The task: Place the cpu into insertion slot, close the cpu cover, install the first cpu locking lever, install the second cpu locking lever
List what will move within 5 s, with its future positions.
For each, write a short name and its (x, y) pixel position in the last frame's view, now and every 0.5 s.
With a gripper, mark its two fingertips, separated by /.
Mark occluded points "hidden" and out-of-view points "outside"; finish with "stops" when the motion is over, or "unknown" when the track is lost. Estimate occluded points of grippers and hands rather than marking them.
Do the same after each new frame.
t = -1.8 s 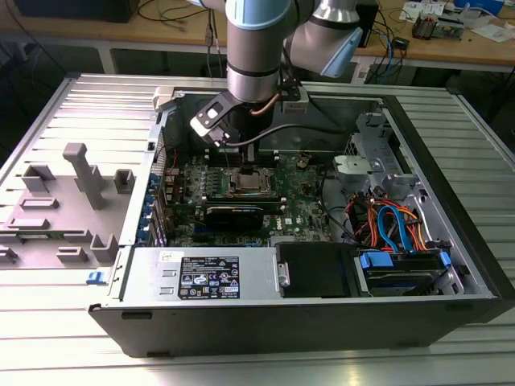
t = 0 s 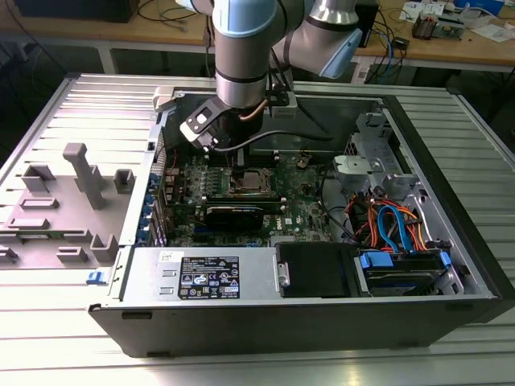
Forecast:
gripper: (238, 177)/(238, 177) (238, 180)/(238, 179) (237, 180)/(237, 180) (238, 177)/(238, 177) (245, 177)/(245, 177) (248, 177)/(248, 177) (249, 177)/(249, 177) (249, 177)/(249, 177) (249, 176)/(249, 176) stops

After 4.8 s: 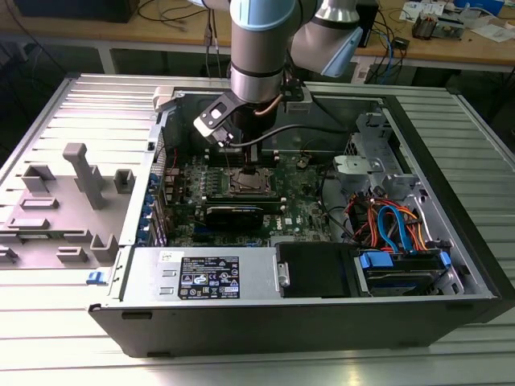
gripper: (249, 173)/(249, 173) (249, 171)/(249, 171) (249, 168)/(249, 168) (249, 166)/(249, 166) (250, 164)/(250, 164) (250, 162)/(250, 162) stops

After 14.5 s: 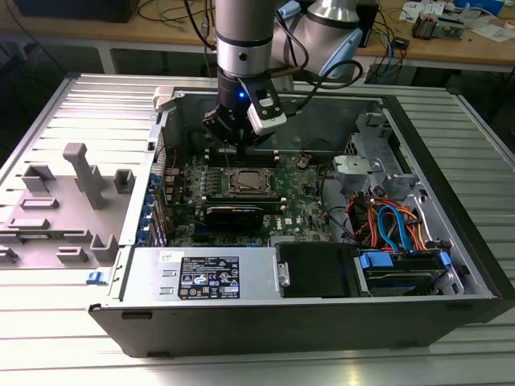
gripper: (241, 159)/(240, 159) (233, 160)/(233, 160) (232, 160)/(232, 160) (231, 161)/(231, 161) (228, 160)/(228, 160) (228, 160)/(228, 160) (228, 160)/(228, 160) (227, 160)/(227, 160) (222, 160)/(221, 160) (219, 159)/(218, 159) (218, 155)/(217, 155)

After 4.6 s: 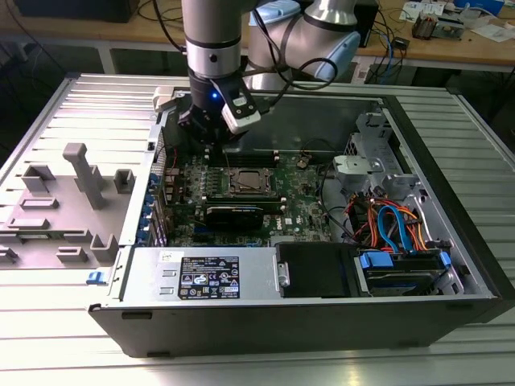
metal cpu locking lever: (227, 156) (227, 156) (227, 156) (227, 156) (235, 157) (242, 160) stops
gripper: (218, 158)/(218, 158) (217, 154)/(217, 154) (217, 150)/(217, 150) (218, 148)/(218, 148) (229, 148)/(228, 148) (234, 148)/(234, 148) (235, 148)/(235, 148) (235, 149)/(235, 149) (235, 149)/(235, 149) (236, 149)/(236, 149) (240, 150)/(240, 150)

